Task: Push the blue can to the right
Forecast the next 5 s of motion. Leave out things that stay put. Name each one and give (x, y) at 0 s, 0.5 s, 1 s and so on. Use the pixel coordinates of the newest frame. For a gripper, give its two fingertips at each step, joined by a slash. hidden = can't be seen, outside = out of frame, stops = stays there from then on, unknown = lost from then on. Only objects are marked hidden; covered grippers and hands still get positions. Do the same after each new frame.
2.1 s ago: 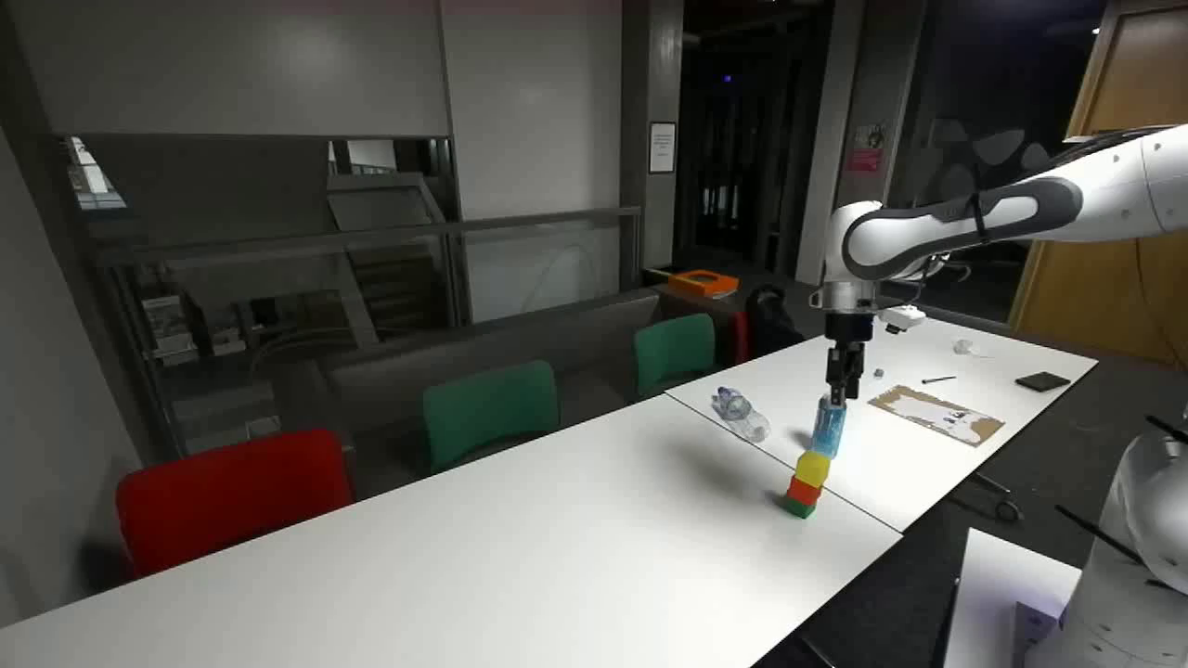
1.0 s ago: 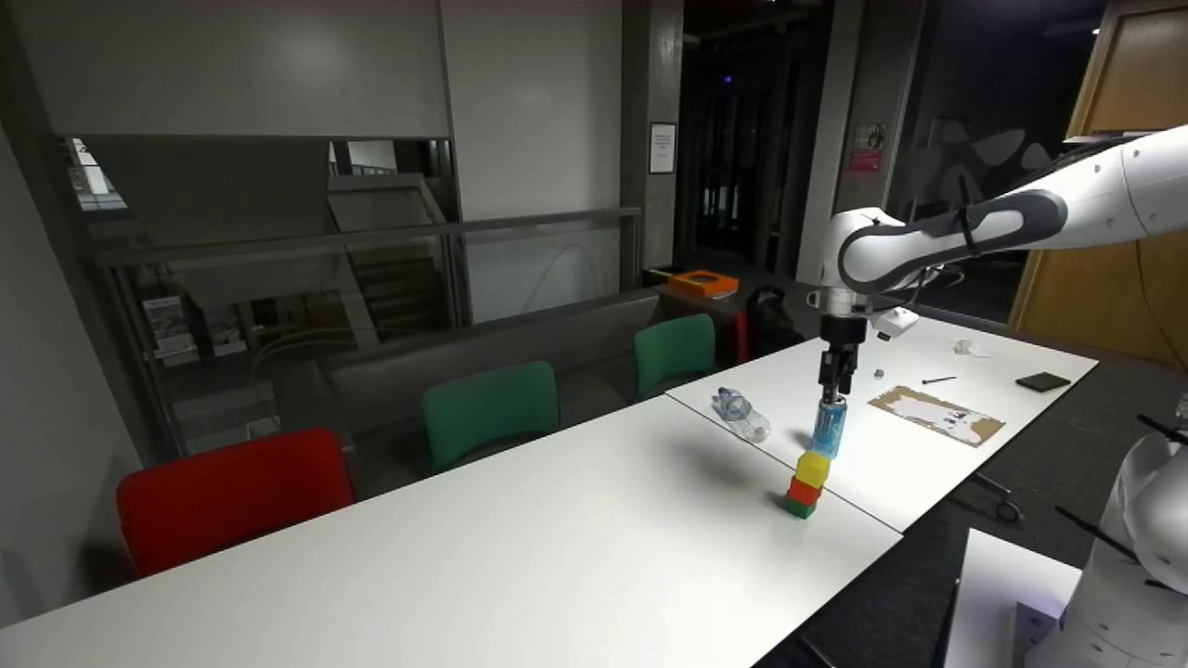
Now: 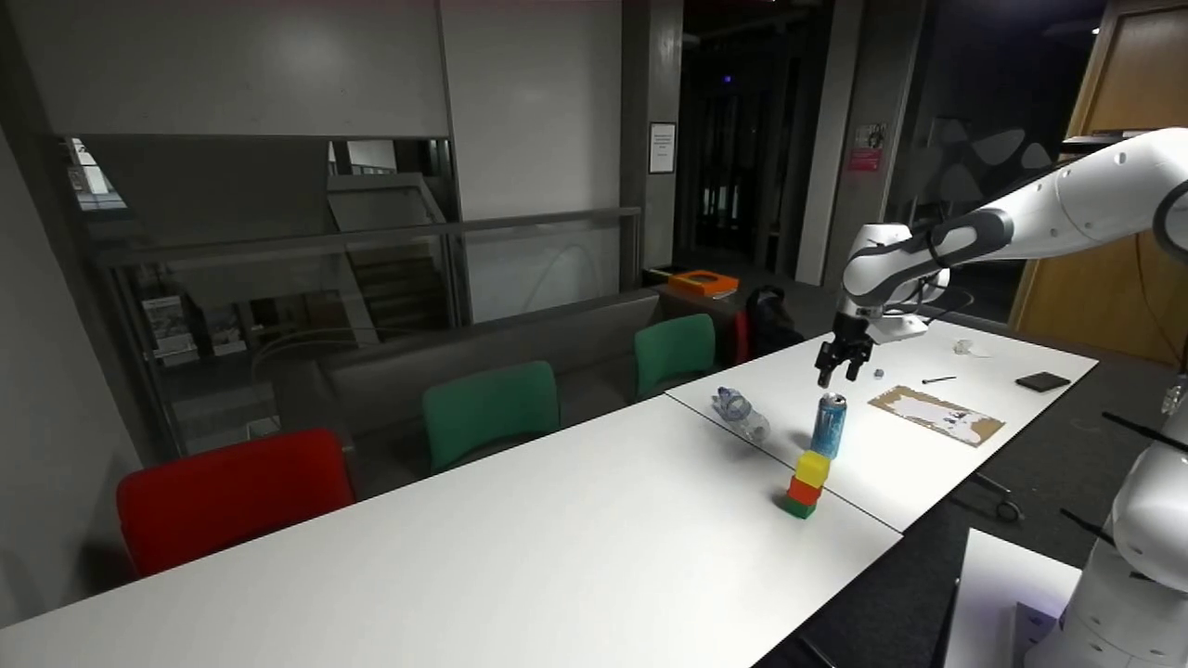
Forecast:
gripper: (851, 380)/(824, 387) (829, 369)/(803, 374) (828, 368)/(801, 374) (840, 377)/(812, 383) (852, 396)/(823, 400) (849, 408)/(821, 410) (844, 416)/(817, 418) (837, 416)/(811, 418) (832, 417)/(806, 419) (833, 414)/(807, 416) (837, 408)/(809, 409)

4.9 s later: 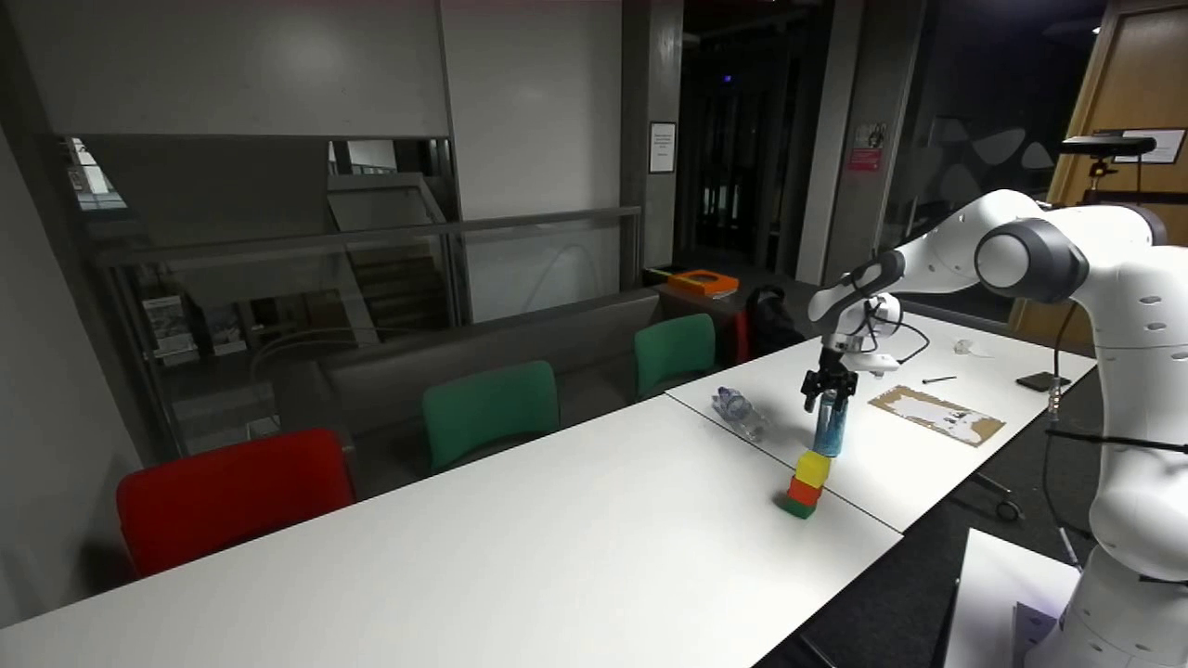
gripper: (838, 411)/(811, 413) (835, 403)/(806, 403) (830, 402)/(802, 402) (814, 396)/(789, 395) (809, 390)/(784, 389) (799, 383)/(776, 381) (799, 387)/(775, 385) (787, 403)/(763, 402) (783, 420)/(759, 419) (790, 432)/(763, 429) (796, 431)/(767, 424)

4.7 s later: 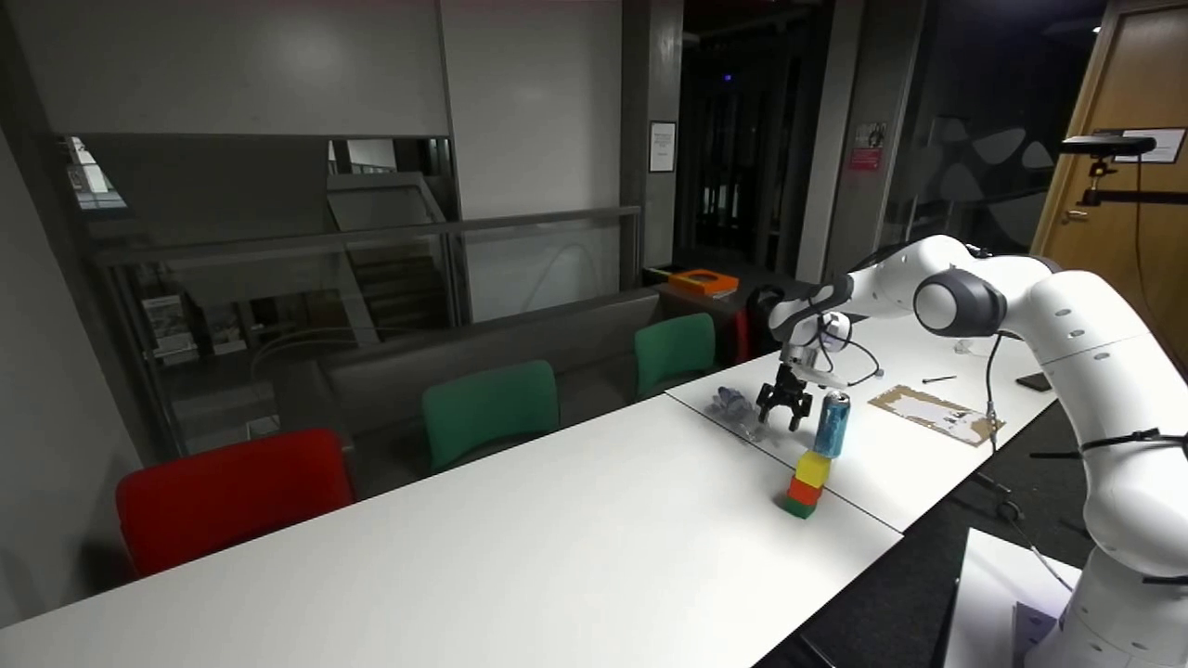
blue can: (832, 425) (832, 425) (836, 426) (840, 427) (842, 428) (845, 429) (849, 429) (854, 429) (863, 430) (871, 430) (884, 431)
gripper: (793, 432)/(765, 426) (798, 433)/(769, 424) (807, 443)/(776, 433) (813, 449)/(782, 439) (813, 449)/(782, 439) (815, 449)/(783, 439) (820, 449)/(788, 440) (826, 450)/(793, 441) (834, 452)/(800, 444) (844, 457)/(810, 450) (855, 459)/(820, 452)

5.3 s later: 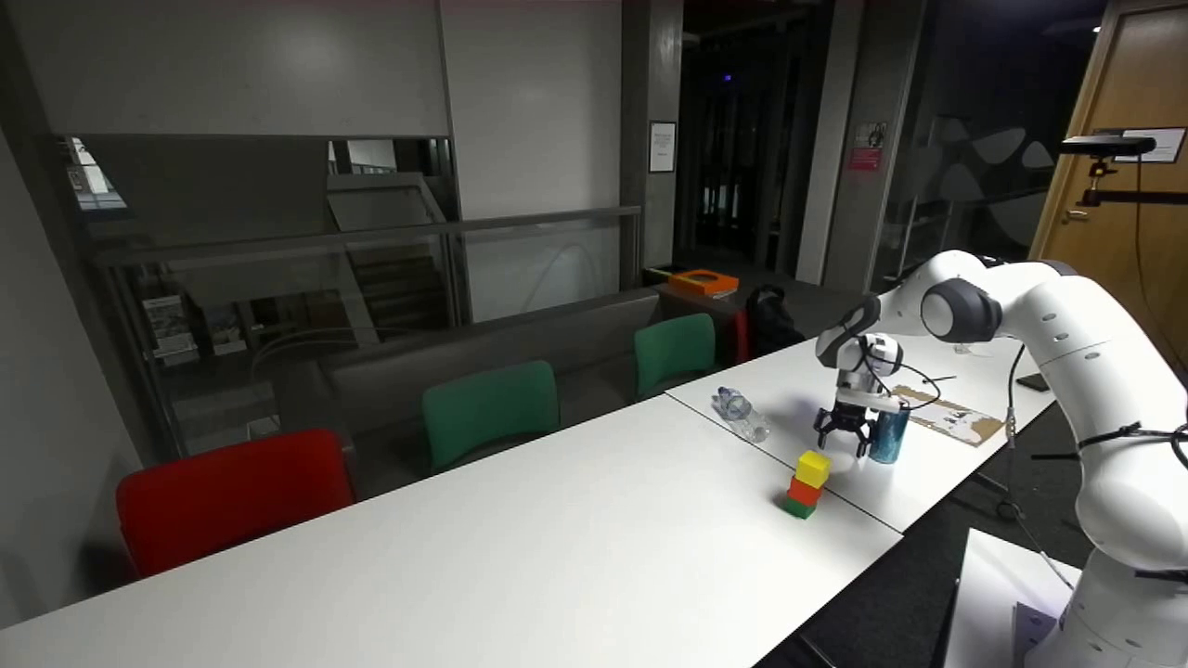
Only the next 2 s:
gripper: (860, 458)/(825, 450) (868, 455)/(833, 447) (857, 442)/(823, 433) (852, 423)/(820, 413) (852, 416)/(823, 404)

